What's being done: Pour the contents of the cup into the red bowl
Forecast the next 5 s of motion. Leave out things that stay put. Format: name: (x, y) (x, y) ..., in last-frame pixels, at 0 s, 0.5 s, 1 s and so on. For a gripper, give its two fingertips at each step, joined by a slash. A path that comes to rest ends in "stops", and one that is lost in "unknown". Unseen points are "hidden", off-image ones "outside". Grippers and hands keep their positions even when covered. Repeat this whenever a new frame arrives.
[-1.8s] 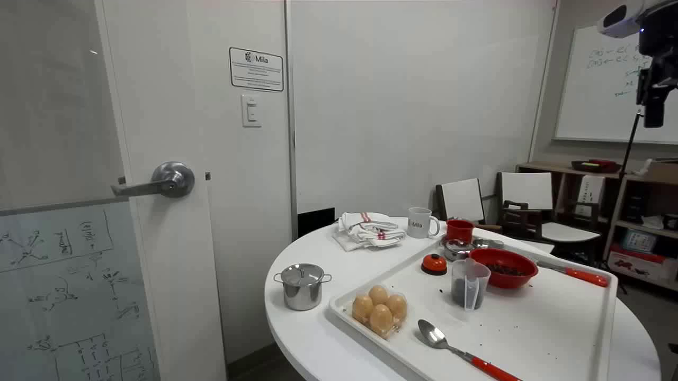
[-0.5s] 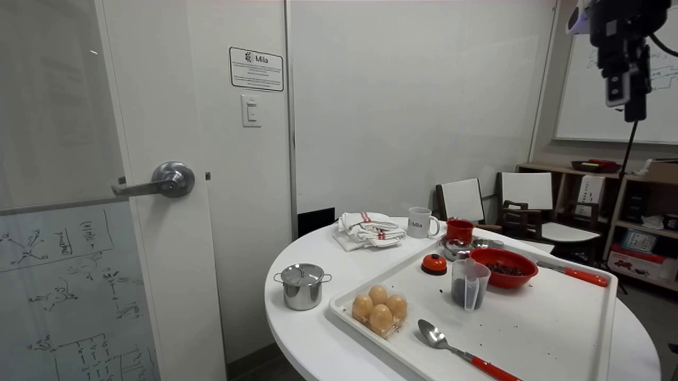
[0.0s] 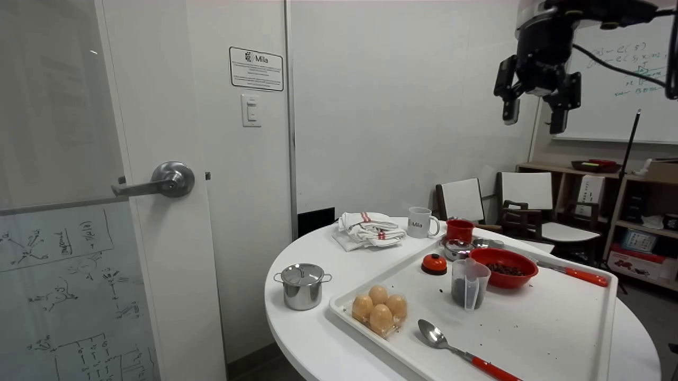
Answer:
gripper: (557, 133)/(514, 125) (531, 138)/(484, 132) (528, 143)/(477, 139) (542, 165)/(484, 166) (531, 214)/(476, 213) (510, 241)/(461, 234) (512, 248)/(463, 242) (511, 267)/(463, 266) (508, 284)/(459, 280) (502, 289)/(456, 284) (487, 293)/(461, 289)

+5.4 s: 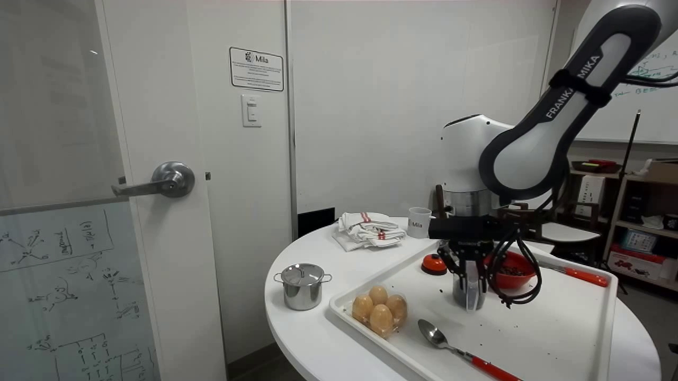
clear plastic measuring cup with dark contents: (469, 285) (467, 265) (476, 241) (483, 237) (484, 238) (489, 234) (494, 230) (494, 229) (494, 228) (490, 216) (485, 204)
gripper: (479, 293)/(466, 291) (474, 274)/(462, 272) (483, 241)/(471, 238) (495, 234)/(482, 231) (494, 234)/(482, 231) (496, 221)/(484, 219) (500, 216)/(488, 216) (497, 209)/(485, 210) (499, 205)/(487, 206) (510, 191)/(498, 194) (492, 178)/(483, 181)

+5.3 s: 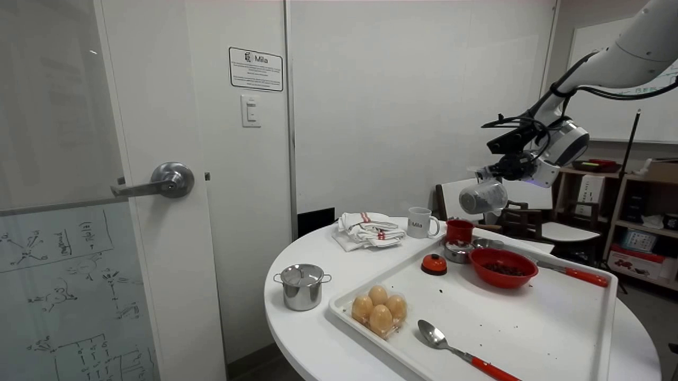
clear plastic measuring cup with dark contents: (483, 197) (488, 192) (493, 186) (496, 184) (498, 183) (500, 184) (493, 207) (473, 219) (469, 225) (465, 231) (468, 242)
gripper: (488, 174)/(479, 177) (490, 168)/(481, 172) (499, 161)/(489, 165) (503, 158)/(493, 162) (507, 154)/(497, 158) (506, 159)/(495, 163) (496, 184)/(486, 188) (471, 198)/(463, 200) (469, 199)/(460, 199) (469, 207)/(457, 207) (470, 233)/(458, 231)

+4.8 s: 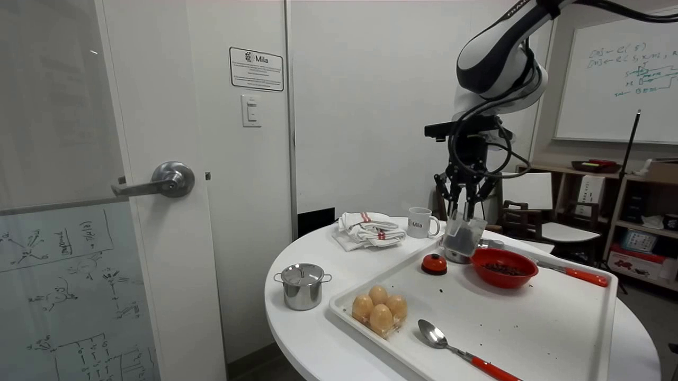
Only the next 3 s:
clear plastic measuring cup with dark contents: (463, 234) (475, 254) (487, 273) (492, 285) (494, 291) stops
gripper: (467, 221)/(455, 220) (479, 247)/(467, 245) (486, 265)/(474, 263) (488, 279)/(477, 277) (496, 286)/(473, 281) (497, 268)/(460, 260) unknown

